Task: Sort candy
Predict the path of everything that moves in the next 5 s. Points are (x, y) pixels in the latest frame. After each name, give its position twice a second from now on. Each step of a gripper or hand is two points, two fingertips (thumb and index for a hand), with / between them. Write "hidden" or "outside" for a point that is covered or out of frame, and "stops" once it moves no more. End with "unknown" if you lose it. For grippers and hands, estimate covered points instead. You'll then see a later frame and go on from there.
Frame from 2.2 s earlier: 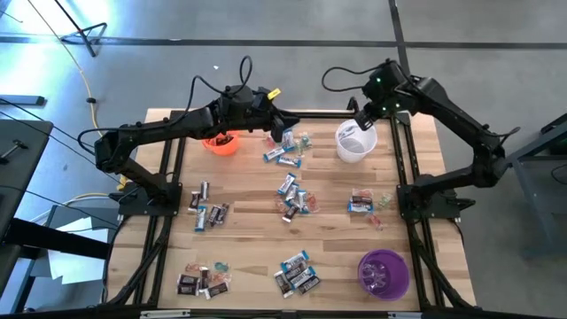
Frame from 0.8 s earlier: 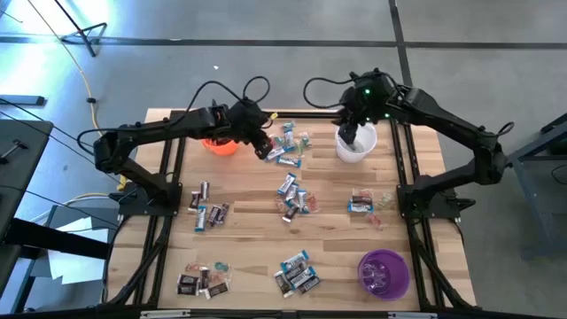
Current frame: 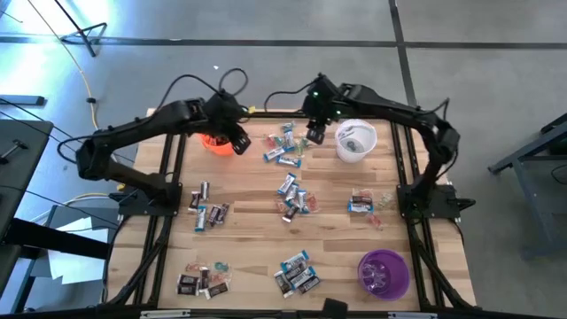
robot's left gripper: (241, 128)/(246, 134) (230, 111)/(236, 116) (227, 103)/(234, 106) (225, 100)/(231, 104) (224, 101)/(231, 105) (222, 105)/(228, 109) stops
robot's right gripper: (305, 128)/(307, 121) (297, 124)/(300, 118) (292, 120)/(296, 116) (300, 129)/(302, 123) (301, 129)/(303, 122) (300, 133)/(306, 129) (300, 143)/(306, 139) (301, 141)/(306, 138) (307, 142)/(307, 142) (307, 137)/(307, 137) (334, 127)/(334, 127)

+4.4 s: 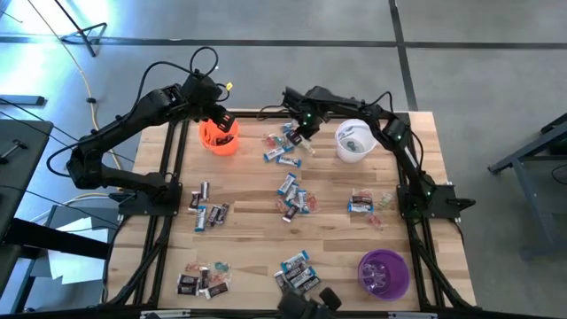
white plastic bucket: (355, 141) (355, 141) (355, 141) (356, 141) (357, 142) (357, 142) (356, 141) (352, 122) stops
robot's right gripper: (305, 138)/(305, 138) (328, 129)/(328, 129) (344, 129)/(344, 129) (356, 148)/(356, 148) (345, 147)/(352, 143) (318, 146)/(324, 142) (309, 151)/(315, 146) (303, 144)/(309, 139) (302, 143)/(308, 138) (303, 149)/(309, 144) (303, 148)/(308, 143)

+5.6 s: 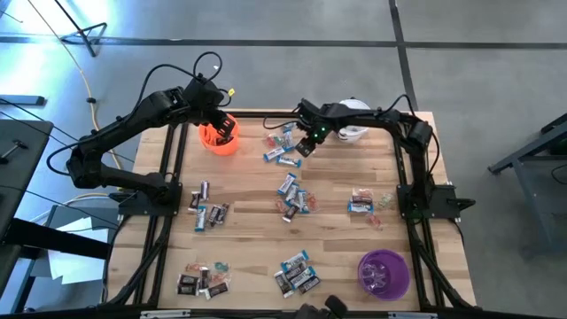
yellow-green candy in clear wrapper: hidden hidden hidden hidden (315, 127) (333, 115) (341, 119) hidden hidden (352, 124) (352, 124)
robot's right gripper: (305, 148)/(311, 143) (305, 152)/(310, 146) (309, 150)/(310, 150) (303, 143)/(304, 143) (332, 109)/(332, 109) (354, 108)/(354, 108) (350, 115)/(353, 111) (325, 119)/(330, 113) (294, 115)/(294, 107) (294, 118)/(293, 110) (290, 119)/(291, 112)

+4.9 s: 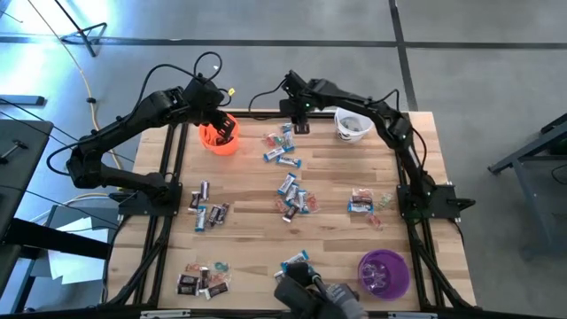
blue candy in clear wrapper: (288, 127) (288, 127) (288, 127) (288, 127) (288, 127) (289, 127) (297, 119) hidden hidden hidden (350, 121)
gloved right hand: (319, 292)/(325, 286) (318, 293)/(324, 287) (315, 289)/(322, 283) (313, 286)/(320, 279) (314, 286)/(320, 280) (317, 292)/(324, 285) (329, 307)/(337, 300) outside outside outside outside
robot's right gripper: (291, 120)/(290, 113) (292, 123)/(293, 117) (290, 124)/(289, 118) (293, 130)/(292, 123) (292, 129)/(292, 123) (293, 129)/(293, 128) (303, 124)/(304, 124) (327, 105)/(327, 105) (356, 103)/(356, 103) (358, 118)/(359, 117) (344, 121)/(349, 118)

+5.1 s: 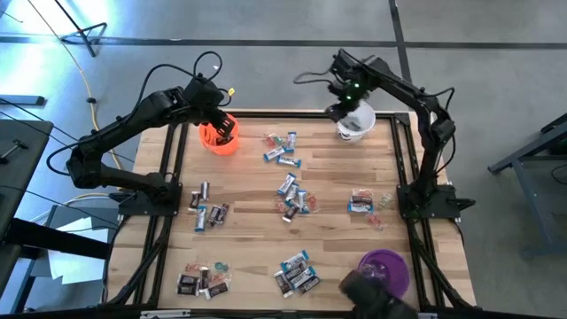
robot's right gripper: (331, 118)/(335, 114) (288, 123)/(289, 115) (280, 124)/(285, 120) (281, 136)/(285, 133) (281, 132)/(286, 128) (275, 137)/(280, 133) (283, 142)/(287, 137) (280, 143)/(284, 139) (278, 143)/(283, 140) (278, 143)/(282, 140) (277, 147)/(280, 144)

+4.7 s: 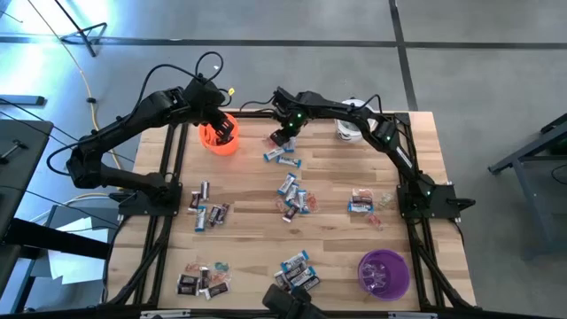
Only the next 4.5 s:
robot's right gripper: (278, 144)/(282, 141) (278, 148)/(281, 145) (286, 144)/(288, 139) (284, 144)/(286, 140) (278, 143)/(280, 138) (279, 143)/(280, 137) (279, 140)/(283, 136) (272, 132)/(276, 128) stops

